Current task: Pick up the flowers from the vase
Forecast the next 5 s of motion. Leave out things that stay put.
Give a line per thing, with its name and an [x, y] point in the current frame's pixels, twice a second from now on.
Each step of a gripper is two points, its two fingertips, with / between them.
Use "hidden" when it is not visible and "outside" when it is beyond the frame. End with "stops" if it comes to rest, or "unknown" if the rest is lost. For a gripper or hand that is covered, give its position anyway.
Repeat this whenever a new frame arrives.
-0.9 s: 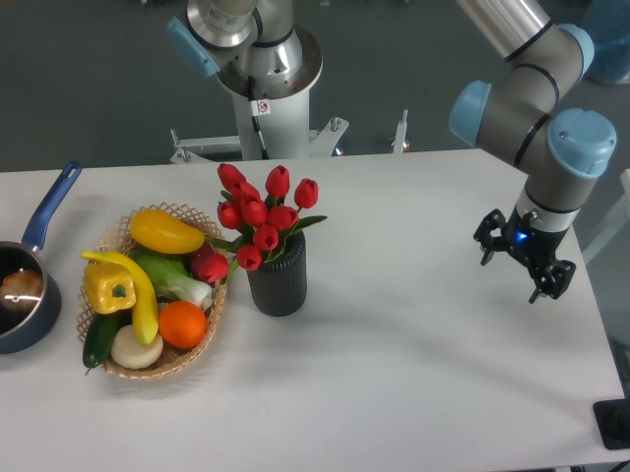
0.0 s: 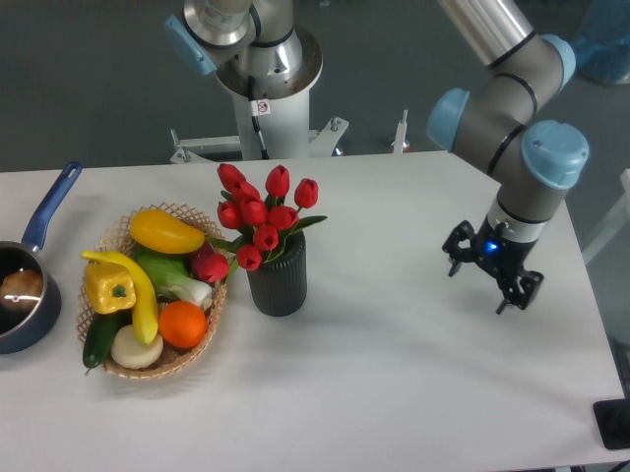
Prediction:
red tulip bouquet: [263, 222] [263, 222] [263, 222] [263, 222] [263, 222] [262, 223] [260, 226] [255, 225] [263, 208] [272, 190] [303, 171]
gripper: [502, 309]/[457, 276] [446, 291]/[405, 258] [393, 268]/[357, 231] [354, 250]/[318, 209] [330, 247]/[291, 202] [302, 255]/[264, 207] [278, 251]/[257, 223] [266, 235]/[266, 235] [268, 222]/[268, 222] [277, 200]/[277, 200] [306, 182]/[306, 182]

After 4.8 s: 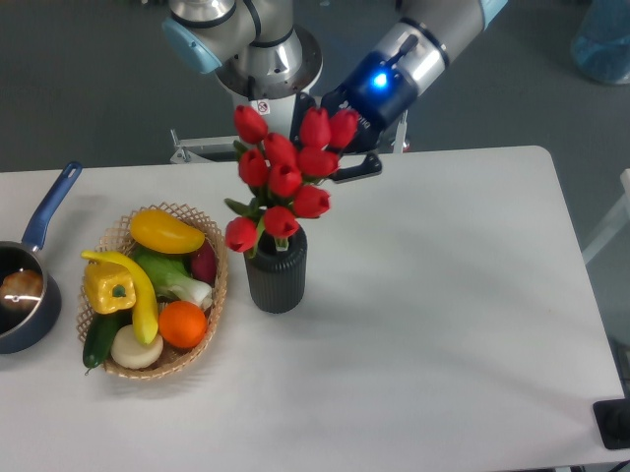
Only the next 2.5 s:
red tulip bouquet: [285, 179] [326, 161] [352, 147] [387, 165] [422, 222] [434, 266]
gripper: [284, 191]/[284, 191] [339, 173]/[339, 173] [337, 155]/[337, 155] [383, 160]/[383, 160] [413, 228]/[413, 228] [445, 257]/[445, 257]

